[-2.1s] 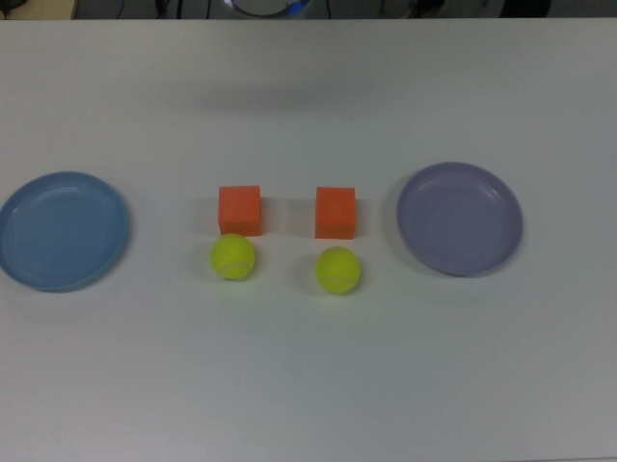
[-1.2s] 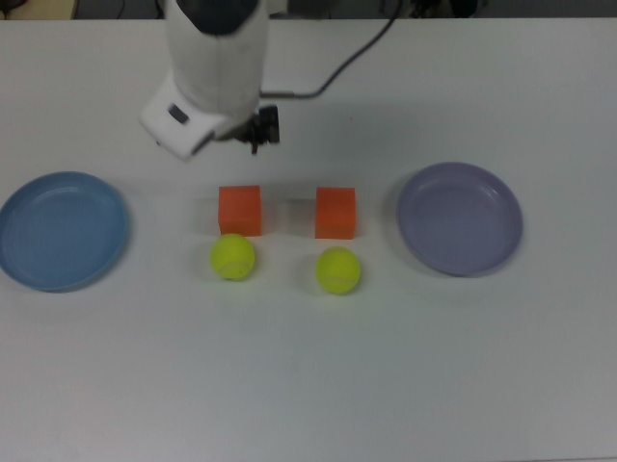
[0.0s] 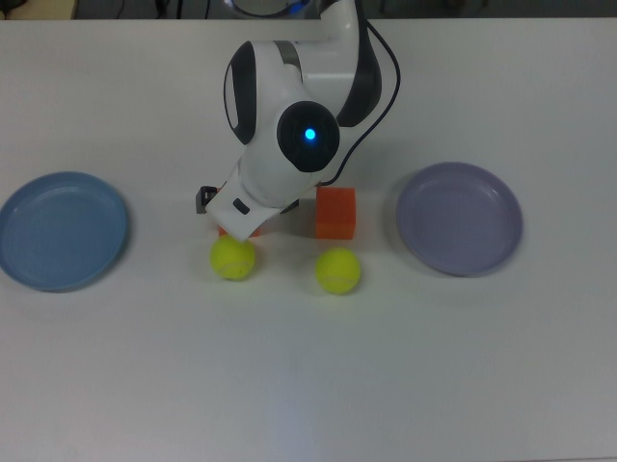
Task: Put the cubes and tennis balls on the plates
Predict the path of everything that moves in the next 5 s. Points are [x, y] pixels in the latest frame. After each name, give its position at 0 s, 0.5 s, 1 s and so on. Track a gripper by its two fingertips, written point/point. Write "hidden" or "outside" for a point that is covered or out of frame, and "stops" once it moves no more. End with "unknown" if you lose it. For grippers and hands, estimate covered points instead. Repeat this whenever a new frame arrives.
orange cube: [240, 212] [178, 213] [74, 220] [72, 242] stops
orange cube: [335, 213] [335, 213] [335, 213] [335, 213] [335, 213] [335, 213] [335, 213] [335, 213] [336, 214] [334, 227] [197, 220]
yellow tennis ball: [232, 257] [235, 292] [234, 317] stops
yellow tennis ball: [337, 270] [337, 270] [337, 270] [337, 270] [337, 270] [337, 270] [337, 270] [337, 270] [337, 270] [337, 270] [332, 329]
black robot gripper: [216, 209]/[264, 211] [154, 209]/[204, 212] [48, 216]/[101, 223] [47, 245]/[115, 255] [116, 266]/[188, 274] [223, 256]/[293, 255] [310, 205]/[374, 200] [322, 199]/[380, 196] [317, 203]/[362, 200] [312, 216]/[357, 213] [175, 202]/[224, 209]

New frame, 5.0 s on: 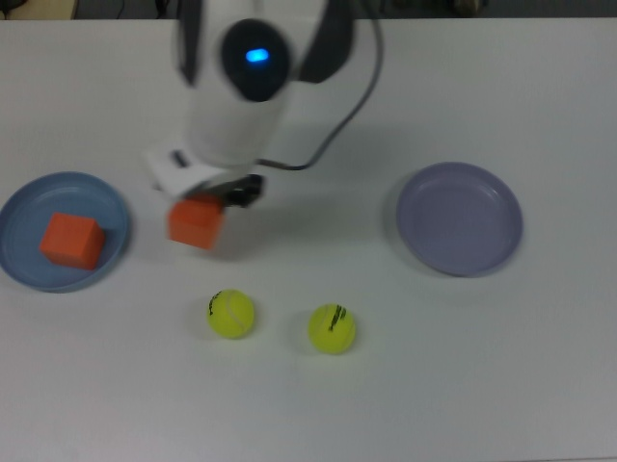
orange cube: [197, 220] [111, 205] [90, 202] [84, 202] stops
yellow tennis ball: [230, 314] [230, 314] [230, 314] [230, 314] [230, 314] [236, 313] [281, 305] [350, 293] [450, 205] [446, 202] [435, 186]
yellow tennis ball: [332, 329] [325, 359] [325, 367] stops
black robot gripper: [175, 202]/[224, 209] [90, 192]/[140, 198] [68, 192]/[128, 201] [110, 231]/[182, 241] [173, 290]/[243, 295] [205, 319]/[263, 319] [254, 316]/[306, 313] [325, 303]/[375, 297] [432, 216]/[474, 210] [435, 214]/[490, 207] [385, 268]/[448, 267]

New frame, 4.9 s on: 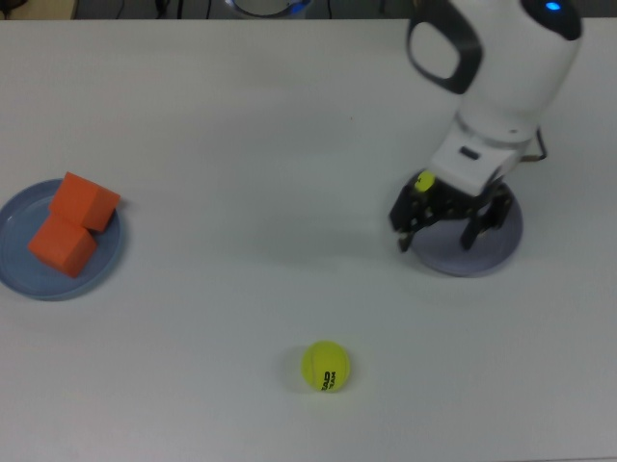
yellow tennis ball: [326, 367] [326, 367] [326, 367] [325, 366] [329, 363] [415, 246] [421, 223] stops
black robot gripper: [403, 250]/[465, 248] [319, 331]/[387, 334] [289, 357]/[355, 357] [298, 359]/[349, 359] [304, 355]/[352, 356] [393, 238]/[439, 236] [401, 218]/[445, 215] [409, 183]/[473, 183] [297, 81]/[379, 90] outside outside

